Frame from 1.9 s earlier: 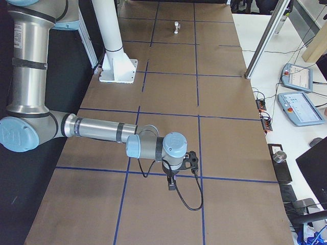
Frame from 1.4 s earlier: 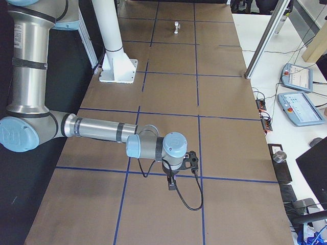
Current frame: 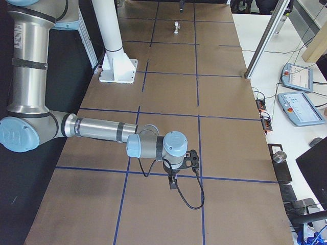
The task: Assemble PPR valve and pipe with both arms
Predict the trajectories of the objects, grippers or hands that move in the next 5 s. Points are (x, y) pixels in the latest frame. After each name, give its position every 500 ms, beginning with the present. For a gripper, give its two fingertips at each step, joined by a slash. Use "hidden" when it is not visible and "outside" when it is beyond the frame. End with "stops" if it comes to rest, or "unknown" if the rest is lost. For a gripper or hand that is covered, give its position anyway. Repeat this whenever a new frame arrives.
white PPR valve: (177, 28) (177, 28) (177, 28) (177, 28) (177, 28) (177, 28) (177, 28) (177, 28) (177, 28) (177, 29) (179, 38)
robot's left gripper: (183, 8)/(182, 12) (177, 17)/(177, 22) (175, 21)/(175, 26) (175, 22)/(174, 27) (175, 22)/(174, 27) (175, 22)/(175, 27) (176, 22)/(176, 27) (176, 24)/(176, 27) (176, 24)/(176, 26) (177, 24)/(177, 25) (182, 25)/(182, 27)

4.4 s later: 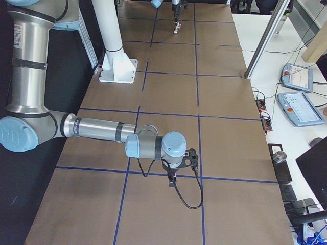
white PPR valve: (177, 28) (179, 37) (180, 45) (182, 54) (180, 62) (177, 67) stops
robot's left gripper: (177, 24)/(177, 26) (181, 24)/(181, 26) (184, 35)/(184, 37) (182, 49)/(183, 51) (177, 60)/(179, 63) (176, 63)/(177, 65) (176, 63)/(177, 66) (175, 63)/(176, 66) (174, 61)/(176, 66) (174, 47)/(174, 54) (183, 26)/(180, 31)
robot's right gripper: (169, 163)/(171, 182) (169, 163)/(171, 182) (169, 164)/(171, 182) (169, 164)/(171, 182) (169, 164)/(171, 182) (169, 163)/(171, 182) (169, 164)/(170, 182) (168, 165)/(170, 183) (169, 164)/(171, 183) (177, 158)/(180, 176) (182, 146)/(186, 163)

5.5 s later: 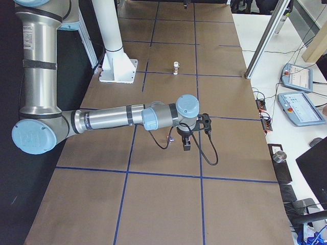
small metal pipe fitting: (170, 139) (170, 139) (170, 139) (170, 139) (170, 139) (170, 139) (170, 140) (171, 139) (176, 131) (180, 121) (180, 97)
robot's left gripper: (189, 4)/(185, 9) outside outside outside outside outside outside outside outside stops
robot's right gripper: (183, 129)/(185, 146) (180, 118)/(183, 133) (172, 122)/(174, 135) (168, 129)/(169, 142) (166, 132)/(168, 144) (170, 131)/(171, 142) (169, 132)/(170, 143) (168, 134)/(170, 144) (171, 134)/(171, 138) (183, 114)/(183, 118) (187, 84)/(186, 87)

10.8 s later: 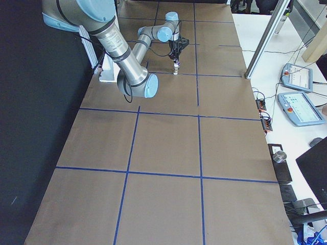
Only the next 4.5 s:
robot's right gripper: (177, 61)/(175, 63) (177, 61)/(175, 63) (179, 57)/(173, 63) (186, 57)/(181, 65) (201, 76)/(200, 85) (197, 110)/(200, 123) (173, 141)/(177, 157) (159, 156)/(162, 173) stops

